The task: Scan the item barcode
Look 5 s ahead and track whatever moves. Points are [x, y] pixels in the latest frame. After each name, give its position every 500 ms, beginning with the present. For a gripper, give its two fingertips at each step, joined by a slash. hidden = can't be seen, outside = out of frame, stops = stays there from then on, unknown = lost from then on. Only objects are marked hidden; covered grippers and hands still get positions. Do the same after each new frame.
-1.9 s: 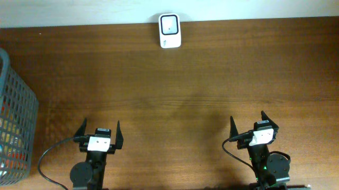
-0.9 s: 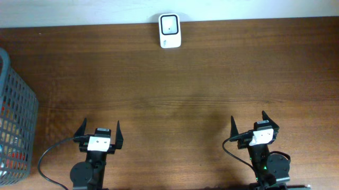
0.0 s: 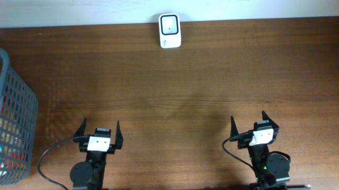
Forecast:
spaghetti pack with orange ends: hidden hidden hidden hidden hidden hidden hidden hidden [117, 82] [140, 91] [176, 109]
robot's left gripper: [87, 119]/[117, 122] [78, 106]/[111, 110] [79, 50]/[112, 57] outside outside outside/[5, 113] [0, 121]/[3, 119] outside [61, 33]/[63, 33] [142, 75]/[143, 75] [177, 92]/[193, 90]

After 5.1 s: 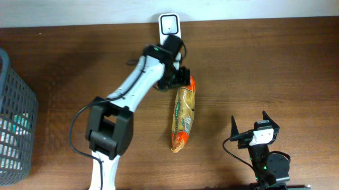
robot's left gripper: [174, 88]/[191, 86] outside outside outside outside/[10, 132] outside [122, 74]/[123, 74] [140, 78]/[160, 74] outside [4, 131]/[18, 115] [24, 128]/[24, 128]

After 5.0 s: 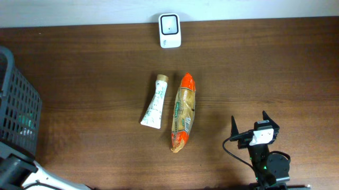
small teal tissue pack: [25, 123] hidden [124, 102] [112, 107] [112, 107] [112, 107] [112, 107] [112, 107] [112, 107] [112, 107] [116, 107]
robot's left gripper: [24, 128]/[24, 128] outside [121, 87]/[121, 87] [86, 62]/[112, 59] outside outside outside outside outside [65, 75]/[65, 75] [97, 117]/[97, 117]

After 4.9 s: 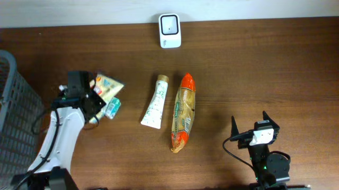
small teal tissue pack: [112, 107] [132, 108] [136, 109] stops
yellow snack bag: [101, 97] [117, 101] [120, 102] stops
mint green pouch: hidden hidden hidden hidden hidden [6, 132] [6, 132] [4, 86] [48, 84] [94, 113] [94, 113]
robot's left gripper: [93, 106]/[93, 106] [98, 104]/[118, 87] outside outside outside outside outside/[6, 124] outside [79, 82]/[79, 82] [77, 105]/[102, 98] [14, 65]/[59, 61]

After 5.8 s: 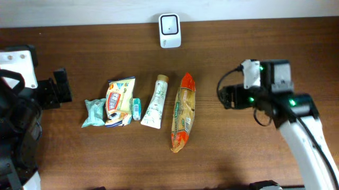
spaghetti pack with orange ends: [183, 112] [183, 112] [183, 112] [183, 112] [183, 112] [187, 109] [205, 99] [198, 103] [197, 103] [205, 94] [212, 87]
robot's right gripper: [220, 93]/[246, 89] [186, 116]/[203, 115] [179, 121]/[191, 119] [180, 109]/[192, 108] [182, 105]/[194, 104] [181, 118]/[184, 119] [206, 104]/[206, 104] [189, 89]/[196, 87] [183, 126]/[184, 126] [223, 101]/[225, 101] [199, 56]/[199, 56]

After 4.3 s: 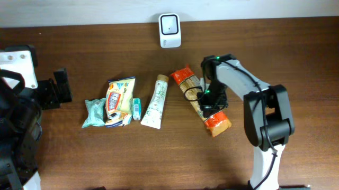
spaghetti pack with orange ends: [201, 101] [211, 85] [213, 90] [219, 95] [220, 94] [217, 93] [224, 96] [222, 106] [222, 106] [215, 107] [211, 110]
robot's right gripper: [204, 117]/[205, 117] [223, 67]/[223, 67] [185, 82]/[185, 82] [213, 106]/[213, 106] [239, 96]/[247, 98] [217, 105]/[224, 108] [225, 106]/[226, 106] [216, 109]/[230, 107] [218, 106]/[231, 108] [226, 101]/[226, 101] [197, 115]/[203, 113]

